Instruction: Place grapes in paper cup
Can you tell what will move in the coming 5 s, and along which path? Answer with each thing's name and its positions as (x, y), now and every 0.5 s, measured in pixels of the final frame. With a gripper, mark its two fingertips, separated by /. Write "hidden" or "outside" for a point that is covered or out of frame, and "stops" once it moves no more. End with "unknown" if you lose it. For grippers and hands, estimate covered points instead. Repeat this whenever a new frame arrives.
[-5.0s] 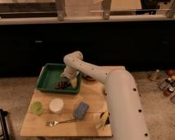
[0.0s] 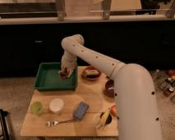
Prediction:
bunch of dark red grapes: (64, 74) (63, 77) (62, 79) (61, 81) (60, 84) (59, 86) (59, 89) (58, 91) (57, 94) (56, 96) (55, 99)
robot's right gripper: (66, 75)/(64, 74) (65, 75)/(64, 74) (64, 75)/(63, 75) (62, 79)/(60, 78) (59, 81)/(57, 80) (57, 83)/(56, 82) (56, 86)/(54, 86) (56, 91)/(54, 90) (56, 94)/(54, 93) (55, 97)/(53, 96) (55, 98)/(53, 97)

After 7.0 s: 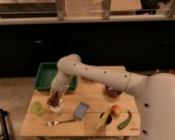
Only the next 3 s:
bunch of dark red grapes: (54, 100) (54, 101) (53, 103) (53, 103) (52, 104) (53, 106) (54, 106)
robot's right gripper: (54, 100)/(52, 100) (53, 102)/(51, 102) (54, 104)/(52, 104) (54, 105)/(51, 104) (60, 106)/(44, 104) (62, 107)/(40, 105) (62, 107)/(41, 105)

